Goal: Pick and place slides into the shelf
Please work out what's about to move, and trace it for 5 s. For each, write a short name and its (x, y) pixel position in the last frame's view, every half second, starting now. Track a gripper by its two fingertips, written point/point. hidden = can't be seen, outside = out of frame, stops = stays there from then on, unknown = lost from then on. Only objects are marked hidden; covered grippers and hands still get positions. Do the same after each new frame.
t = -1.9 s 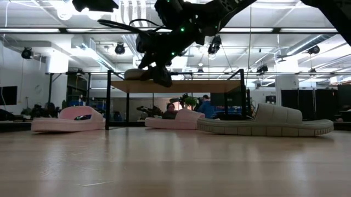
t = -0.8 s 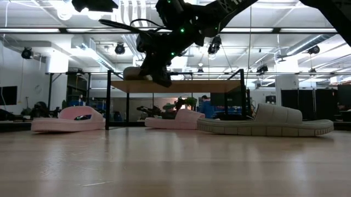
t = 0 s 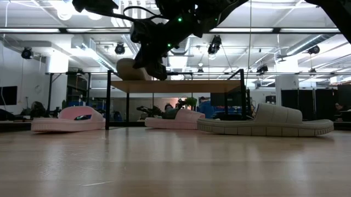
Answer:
olive green slide sandal: (266, 123) (266, 123) (266, 123) (266, 123) (266, 123) (266, 123) (266, 123) (266, 123) (266, 123) (266, 123) (258, 123)
robot's left gripper: (112, 11)/(116, 8) (113, 13)/(117, 10) (114, 14)/(118, 12) (117, 18)/(121, 16) (113, 17)/(117, 15) (112, 23)/(115, 22) (113, 26)/(116, 24) (118, 29)/(121, 28) stops
robot's right gripper: (135, 65)/(135, 62) (133, 66)/(133, 62) (131, 68)/(133, 59) (128, 56)/(132, 48) (164, 0)/(165, 5) outside/(218, 1) (272, 38)/(264, 43) (308, 73)/(292, 76) (304, 104)/(291, 100) (298, 115)/(289, 111) (288, 116)/(280, 112)

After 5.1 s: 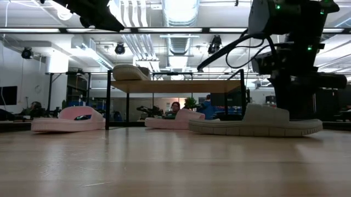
olive green slide sandal: (256, 123) (248, 123) (248, 123) (248, 123) (246, 123) (239, 121) (233, 114) (224, 78) (211, 1) (231, 1) (211, 1)
robot's left gripper: (118, 30)/(122, 28) (118, 30)/(122, 28) (118, 30)/(122, 28) (118, 30)/(122, 29) (118, 30)/(122, 28) (118, 33)/(122, 32) (120, 38)/(124, 37) (125, 29)/(129, 28) (132, 8)/(129, 6) outside outside
robot's right gripper: (287, 116)/(280, 112) (280, 114)/(273, 110) (283, 104)/(276, 99) (280, 113)/(272, 106) (271, 114)/(264, 106) (261, 113)/(256, 106) (254, 104)/(254, 104) (240, 64)/(240, 64) outside outside outside

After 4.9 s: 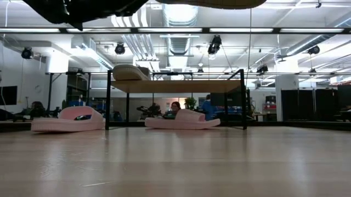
olive green slide sandal: (211, 1) (210, 1) (208, 1) (206, 5) (195, 22) (183, 39) (178, 49) (181, 46) (184, 43) (187, 40) (189, 39)
robot's left gripper: outside outside outside outside outside (154, 29)/(155, 29) (167, 39)/(167, 40) (173, 40)/(173, 41) (173, 40)/(173, 42) (176, 33)/(175, 35) (178, 28)/(178, 30)
robot's right gripper: outside outside outside outside outside outside outside (203, 17)/(204, 15) (196, 32)/(197, 27) (195, 33)/(196, 29) (196, 34)/(197, 30)

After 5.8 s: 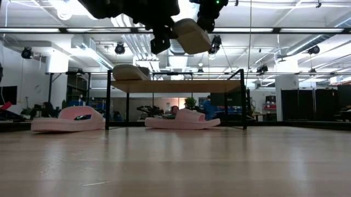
olive green slide sandal: (191, 37) (182, 47) (172, 58) (165, 68) (163, 73) stops
robot's left gripper: (173, 27)/(174, 36) (145, 9)/(149, 12) outside outside outside outside outside outside outside outside (115, 30)/(117, 33)
robot's right gripper: (195, 30)/(195, 30) (182, 31)/(182, 31) (177, 47)/(177, 47) (169, 62)/(169, 62) (168, 67)/(168, 67) (168, 70)/(168, 70) (166, 72)/(167, 69) (167, 72)/(170, 66) (165, 60)/(169, 54) (173, 29)/(177, 27) (189, 31)/(191, 32)

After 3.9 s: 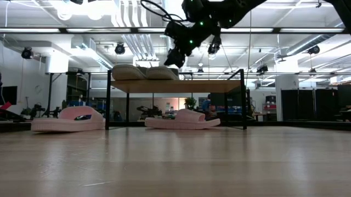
pink slide sandal: (70, 121) (70, 121) (70, 121) (70, 121) (70, 121) (70, 121) (70, 121) (69, 121) (68, 120) (67, 113) (66, 96)
robot's left gripper: outside outside (117, 24)/(119, 26) (104, 55)/(104, 58) (95, 80)/(93, 84) (91, 91)/(89, 97) (89, 98)/(87, 106) (89, 102)/(87, 111) (85, 108)/(84, 112) (83, 113)/(83, 113) (87, 102)/(87, 102)
robot's right gripper: (165, 63)/(168, 58) (171, 34)/(175, 31) (187, 30)/(189, 30) (196, 30)/(197, 30) (197, 32)/(199, 32) (198, 35)/(200, 35) (199, 39)/(200, 39) (200, 41)/(201, 41) (200, 41)/(201, 41) (200, 41)/(201, 40) (202, 33)/(203, 33)

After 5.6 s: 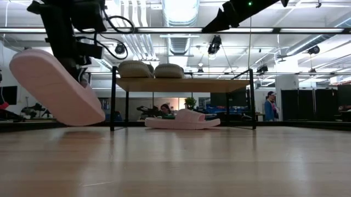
pink slide sandal: (58, 88) (60, 67) (57, 45) (70, 24) (94, 16) (121, 7) (147, 9) (153, 9) (161, 14) (173, 23) (201, 20)
robot's left gripper: (80, 94)/(80, 94) (85, 80)/(85, 80) (89, 64)/(89, 64) (101, 31)/(101, 31) (126, 11)/(126, 11) (143, 1)/(143, 1) outside outside outside outside outside
robot's right gripper: (202, 33)/(203, 32) (202, 32)/(203, 32) (201, 31)/(202, 31) (199, 19)/(198, 20) outside outside outside (202, 2)/outside (199, 6)/(199, 6) (201, 13)/(201, 12) (216, 11)/(216, 10)

